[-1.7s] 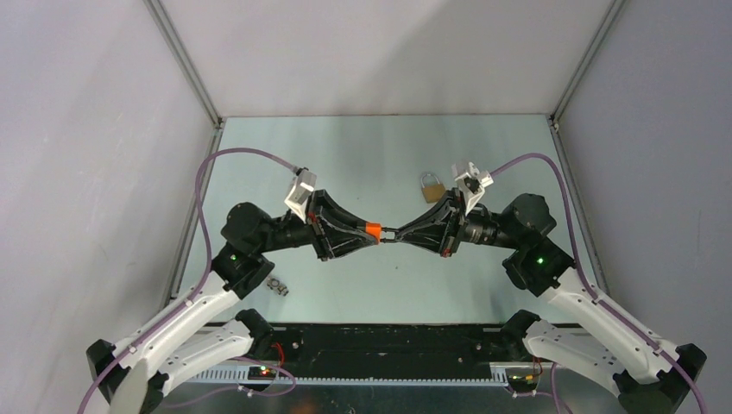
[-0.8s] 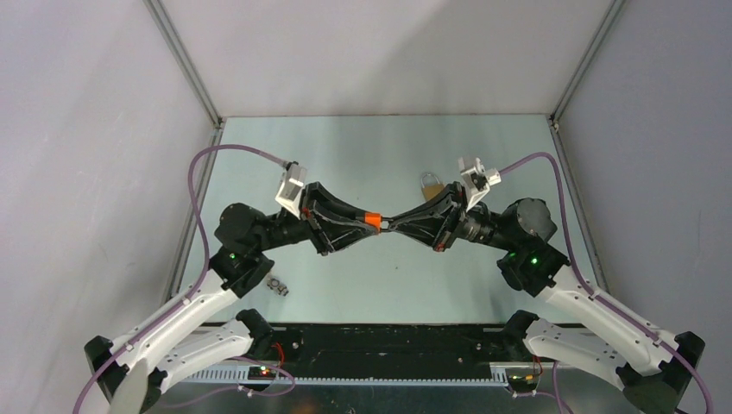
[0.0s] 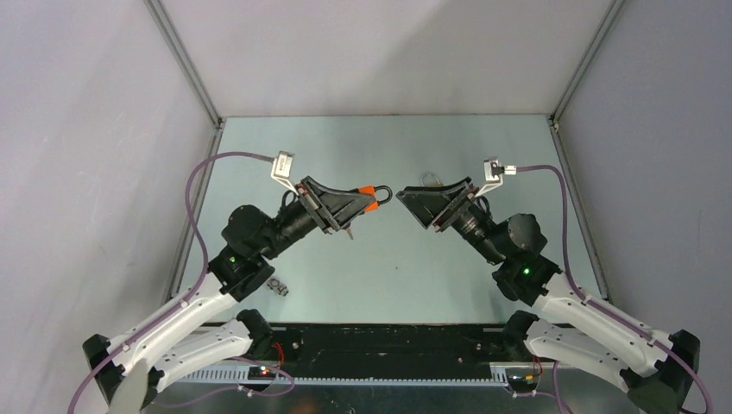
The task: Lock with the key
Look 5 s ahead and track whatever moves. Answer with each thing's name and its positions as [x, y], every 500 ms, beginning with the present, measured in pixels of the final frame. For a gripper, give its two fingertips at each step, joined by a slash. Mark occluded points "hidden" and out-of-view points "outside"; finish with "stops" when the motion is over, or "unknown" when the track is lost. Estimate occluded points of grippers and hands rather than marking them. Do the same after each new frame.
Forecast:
orange padlock: [373, 197] [377, 197] [378, 199] [391, 206] [389, 231] [387, 242] [385, 230] [377, 209] [364, 191] [362, 192] [360, 196]
black-headed keys: [349, 220] [353, 221] [353, 221] [370, 224] [369, 256] [368, 264] [373, 256] [373, 240] [366, 224] [365, 226] [365, 231]
robot's left gripper: [372, 195]/[373, 196] [375, 194]/[376, 194] [377, 196]/[380, 196] [361, 193]/[369, 204] [375, 218]/[380, 237] [387, 242]/[388, 248] [388, 239]/[388, 241] [379, 206]/[381, 207] [368, 191]/[369, 193] stops
robot's right gripper: [399, 191]/[405, 187] [390, 189]/[395, 185] [389, 187]/[389, 187] [409, 187]/[409, 187] [393, 220]/[393, 220] [387, 229]/[387, 229] [384, 231]/[391, 217] [376, 226]/[388, 210] [355, 227]/[364, 212] [354, 218]/[357, 213] [356, 218]/[356, 218]

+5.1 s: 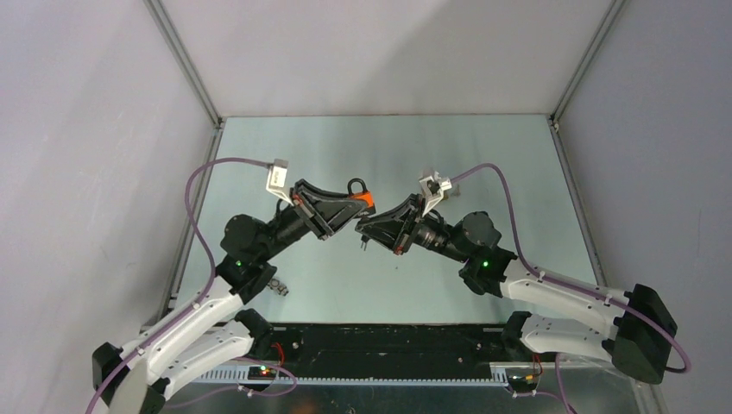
orange padlock: [360, 198] [361, 212] [359, 223] [331, 200] [374, 207] [431, 225] [445, 236] [444, 239] [444, 239] hidden hidden
black-headed keys: [365, 233] [369, 245] [369, 256] [375, 262] [421, 235] [454, 245] [458, 253] stops
robot's left gripper: [363, 196]/[364, 198] [363, 211]/[364, 213] [362, 221]/[363, 225] [321, 192]/[323, 196] [379, 200]/[381, 201] [433, 227]/[436, 226] [448, 239]/[451, 239] [435, 239]/[453, 235] [370, 225]/[396, 217] [280, 256]/[308, 239] [245, 275]/[267, 251]
robot's right gripper: [357, 223]/[357, 223] [362, 240]/[362, 240] [361, 250]/[361, 250] [367, 269]/[367, 269] [415, 220]/[415, 220] [455, 238]/[455, 238] [462, 246]/[463, 247] [460, 231]/[476, 238] [453, 223]/[471, 230] [432, 234]/[449, 239] [426, 238]/[443, 242]

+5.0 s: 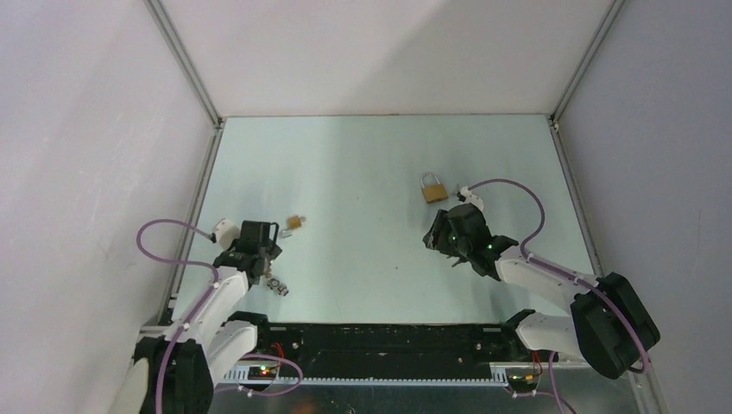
long-shackle brass padlock: [264, 266] hidden hidden hidden hidden [380, 255] [392, 265] [393, 276] [390, 277] [386, 259] [388, 241]
key with figurine keychain: [277, 285] [277, 285] [275, 285] [293, 266] [350, 268] [364, 272] [369, 283] [370, 291] [372, 296] hidden hidden
robot's left gripper: [245, 276]/[267, 252] [254, 275]/[267, 263] [264, 268]/[272, 262] [298, 250]/[306, 247] [351, 244]/[359, 247] [374, 250]/[379, 257] [381, 262]/[384, 271] [382, 272]/[384, 281] [380, 263]/[385, 295] [380, 245]/[389, 277] [381, 223]/[391, 252]
robot's right gripper: [426, 238]/[442, 242] [426, 233]/[441, 238] [426, 232]/[441, 237] [415, 236]/[431, 240] [389, 239]/[401, 240] [387, 240]/[397, 235] [398, 268]/[397, 250] [402, 280]/[400, 269] [398, 275]/[398, 275] [395, 256]/[395, 256] [400, 225]/[400, 225]

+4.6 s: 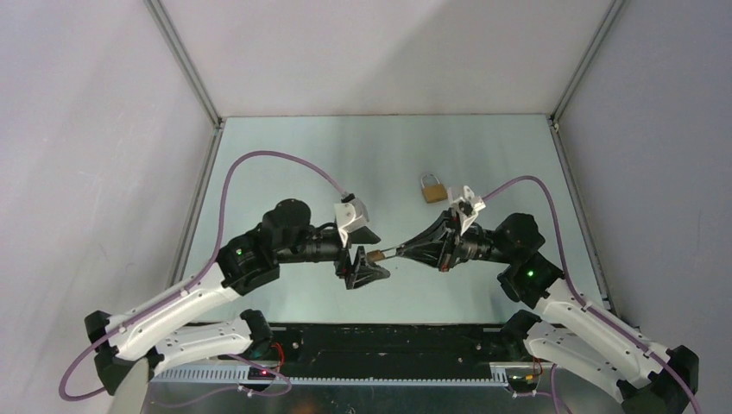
long-shackle brass padlock: [384, 253] [389, 236] [393, 220] [394, 220] [397, 227] [395, 234] [393, 239] [391, 254] [388, 261] [383, 251] [383, 237]
key with figurine keychain: hidden hidden [371, 238] [372, 239] [378, 248] [380, 253] [367, 263] [366, 273] [366, 280] hidden hidden
robot's left gripper: [381, 241]/[390, 273] [382, 218]/[391, 243] [388, 215]/[389, 219] [390, 216]/[391, 219] [397, 230]/[397, 233] [394, 237]/[395, 240] [388, 252]/[388, 255] [384, 265]/[384, 268] [383, 266]/[383, 269] [384, 252]/[385, 274] [376, 222]/[381, 249]
robot's right gripper: [396, 248]/[396, 248] [401, 220]/[401, 220] [406, 213]/[406, 213] [404, 212]/[404, 212] [397, 208]/[397, 208] [397, 218]/[398, 215] [405, 248]/[409, 222] [399, 264]/[398, 248] [394, 264]/[394, 262] [395, 248]/[395, 248] [396, 233]/[396, 233]

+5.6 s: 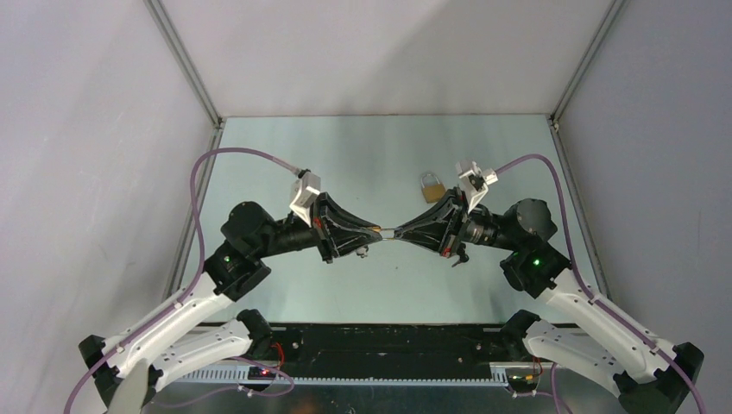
long-shackle brass padlock: [383, 233] [382, 233] [382, 225] [383, 217] [383, 210] [381, 209] [377, 205] [373, 201] [371, 202] [376, 211] [381, 223]
key with figurine keychain: [361, 248] [360, 246] [359, 242] [359, 238] [358, 234] [359, 233] [357, 231] [355, 226] hidden [357, 241] [362, 245]
robot's left gripper: [380, 230]/[381, 233] [381, 232]/[381, 235] [379, 229]/[380, 232] [379, 220]/[379, 223] [375, 208]/[377, 210] [376, 210]/[378, 211] [373, 205]/[374, 206] [371, 199]/[372, 200] [372, 199]/[373, 200] [357, 198]/[370, 211] [371, 226]/[379, 242]
robot's right gripper: [395, 230]/[395, 230] [392, 231]/[392, 231] [380, 226]/[380, 226] [382, 216]/[382, 216] [400, 205]/[401, 194] [392, 202]/[395, 192] [382, 193]/[382, 189] [379, 190]/[378, 189] [375, 188]/[375, 188] [385, 190]/[385, 190] [382, 213]/[382, 213]

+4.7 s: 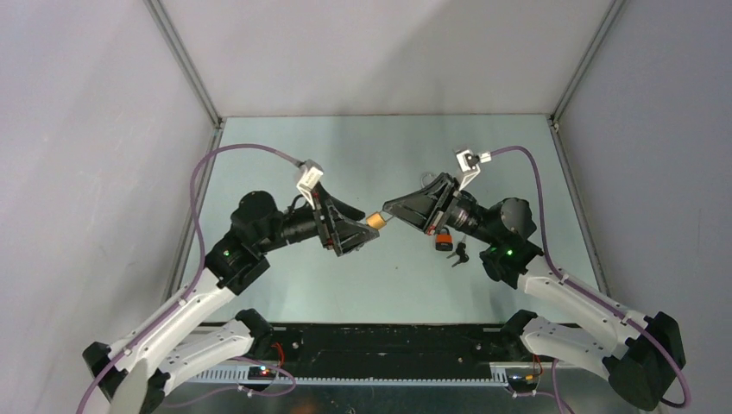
key with figurine keychain: [357, 241] [366, 248] [364, 254] [355, 234] [360, 215] stops
robot's left gripper: [365, 214]/[378, 230] [375, 239]/[376, 243] [371, 248]/[371, 248] [360, 223]/[360, 223] [366, 201]/[366, 201] [363, 204]/[366, 204] [343, 193]/[365, 191] [290, 222]/[314, 211] [271, 236]/[288, 217] [278, 240]/[287, 228] [284, 233]/[284, 233]
robot's right gripper: [384, 204]/[384, 204] [383, 215]/[383, 215] [389, 213]/[389, 213] [394, 193]/[394, 193] [379, 209]/[379, 209] [371, 208]/[372, 208] [372, 201]/[386, 205] [394, 196]/[412, 199] [388, 206]/[405, 209] [390, 200]/[404, 202] [391, 198]/[405, 201]

